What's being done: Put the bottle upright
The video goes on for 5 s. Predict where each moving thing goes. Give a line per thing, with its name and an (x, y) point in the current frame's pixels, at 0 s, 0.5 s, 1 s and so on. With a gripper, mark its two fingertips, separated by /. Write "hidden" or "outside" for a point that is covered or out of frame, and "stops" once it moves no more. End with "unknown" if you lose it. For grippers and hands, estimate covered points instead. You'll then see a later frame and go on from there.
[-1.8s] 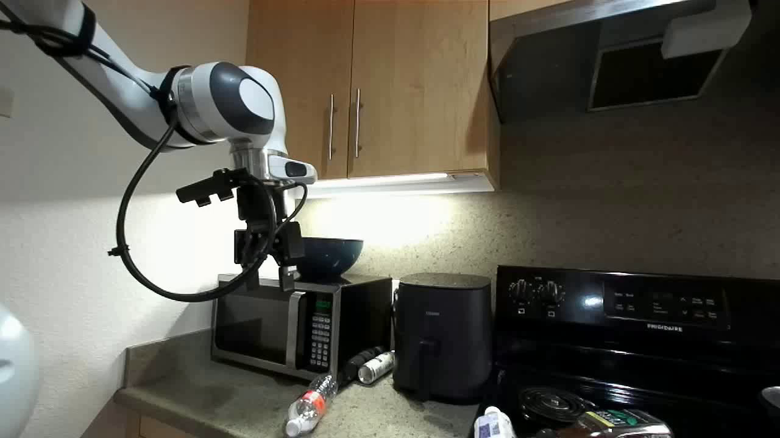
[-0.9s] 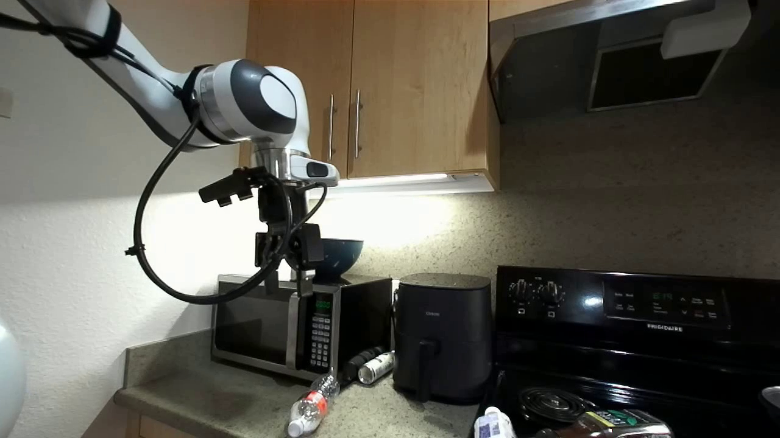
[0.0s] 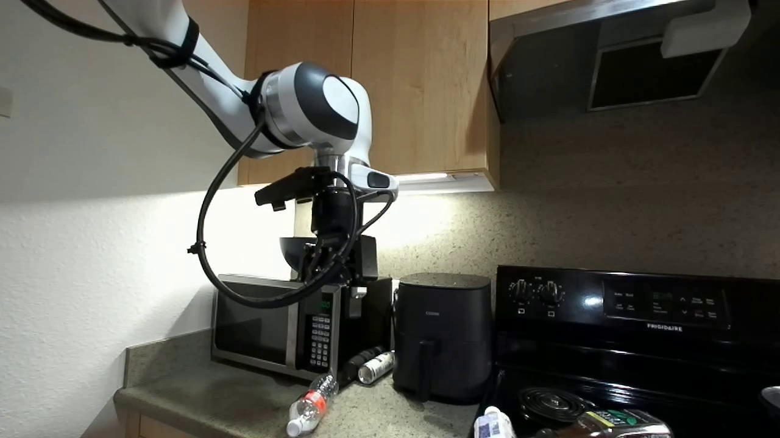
gripper: (353, 317)/(316, 315) (392, 331)/(338, 329) (435, 334)/(377, 333) (437, 335)/(379, 334) (476, 343)/(420, 348) (501, 346)/(447, 355) (503, 352)/(452, 361) (513, 377)/(465, 390) (507, 385)/(460, 398) (510, 435)/outside outside

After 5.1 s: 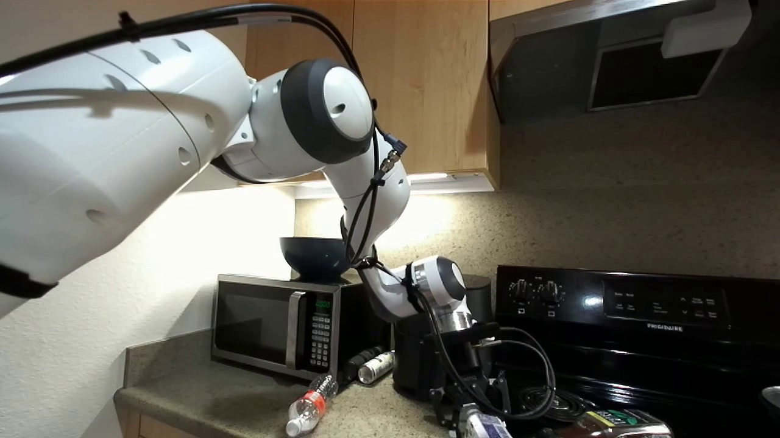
white-labelled bottle of brown drink: (490, 432) (476, 431) (487, 433) (496, 434) (496, 434) (494, 435) (493, 435) (491, 436) (496, 433) (484, 393) (477, 381)
gripper: outside outside (512, 405)/(478, 416) (522, 379)/(480, 394) (504, 404)/(465, 417) (501, 432)/(482, 436) outside outside (494, 437)/outside (472, 355)/(455, 361) (457, 338)/(441, 344)

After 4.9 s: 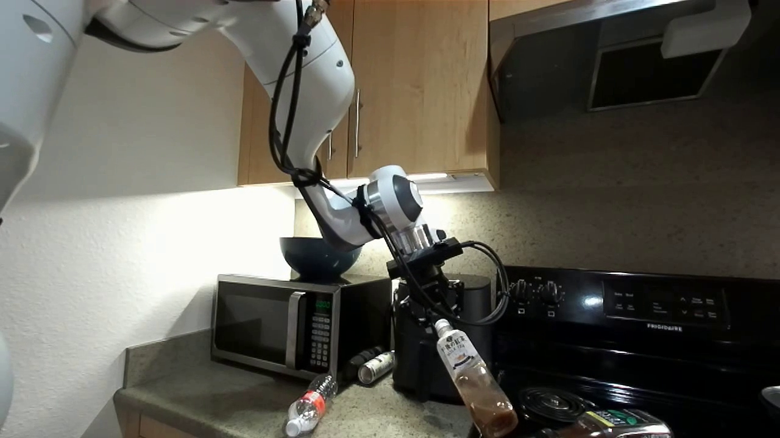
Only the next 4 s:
white-labelled bottle of brown drink: (478, 382) (475, 376) (467, 380) (444, 380) (422, 381) (401, 383) stops
gripper: (457, 336)/(441, 342) (448, 332)/(434, 339) (438, 335)/(424, 342) (408, 324)/(396, 331) (379, 318)/(366, 321) (394, 333)/(381, 334) (402, 334)/(388, 333) (413, 338)/(384, 337) (426, 318)/(393, 326)

